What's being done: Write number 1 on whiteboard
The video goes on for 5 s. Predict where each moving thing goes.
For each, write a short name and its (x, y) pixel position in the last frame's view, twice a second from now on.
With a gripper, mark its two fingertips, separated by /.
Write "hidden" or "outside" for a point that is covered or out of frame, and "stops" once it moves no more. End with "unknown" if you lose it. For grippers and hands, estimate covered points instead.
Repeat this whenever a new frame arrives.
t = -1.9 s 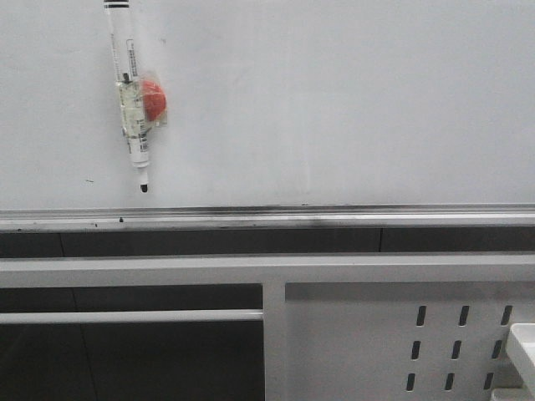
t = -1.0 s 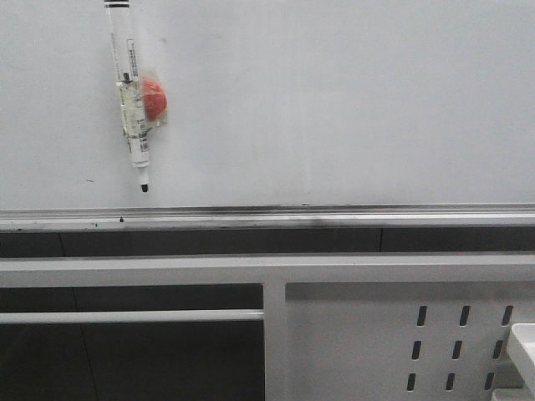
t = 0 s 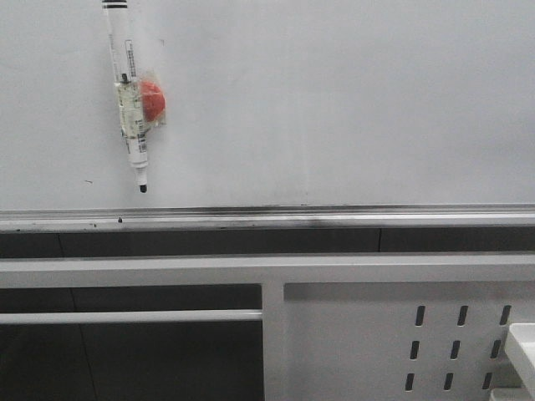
white marker with taped red magnet: (135, 94) (135, 94) (135, 94) (135, 94) (135, 94) (135, 94) (154, 103) (210, 126) (238, 130) (266, 134) (281, 122)
left black gripper: outside outside outside (71, 112)/(65, 96) (143, 156)/(137, 145) (165, 132)/(158, 122) (183, 137)/(176, 125) (225, 171)/(218, 156) (242, 171)/(232, 146) (259, 170)/(246, 137) (276, 156)/(259, 115)

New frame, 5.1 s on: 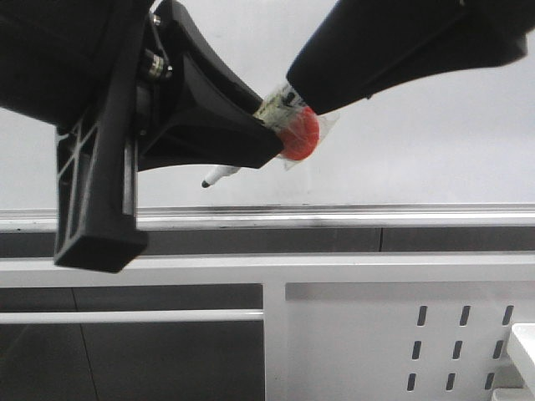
white marker with taped red magnet: (283, 117) (285, 116) (271, 88) (362, 25) (386, 38) (362, 102) (339, 109) (307, 87) (242, 114) (236, 108) (210, 98)
left black gripper: (279, 150)/(262, 109) (280, 151)/(262, 109) (251, 108)/(211, 25) outside outside outside outside (210, 202)/(181, 130) (217, 180)/(190, 115) (208, 167)/(190, 125) (193, 155)/(174, 122)
right black gripper: (313, 108)/(291, 80) (323, 97)/(302, 69) (309, 64)/(289, 36) outside outside (385, 115)/(376, 89) (380, 85)/(366, 56) (357, 50)/(335, 17) (281, 77)/(258, 40) (263, 71)/(238, 32) (211, 68)/(181, 23)

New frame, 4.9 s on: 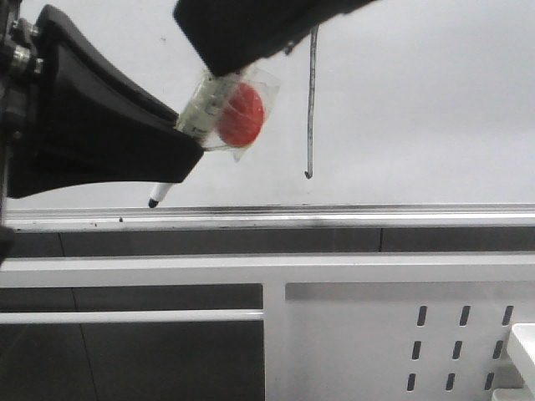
white marker with taped red magnet: (219, 98) (166, 98) (114, 98) (127, 101) (141, 101) (124, 104) (119, 105) stops
left black gripper: (198, 157)/(177, 122) (172, 147)/(157, 123) (146, 138)/(136, 124) (170, 145)/(167, 119) (165, 154)/(175, 108) (143, 156)/(154, 101) (139, 155)/(147, 106) (173, 138)/(136, 72) (48, 127)/(51, 106) outside outside

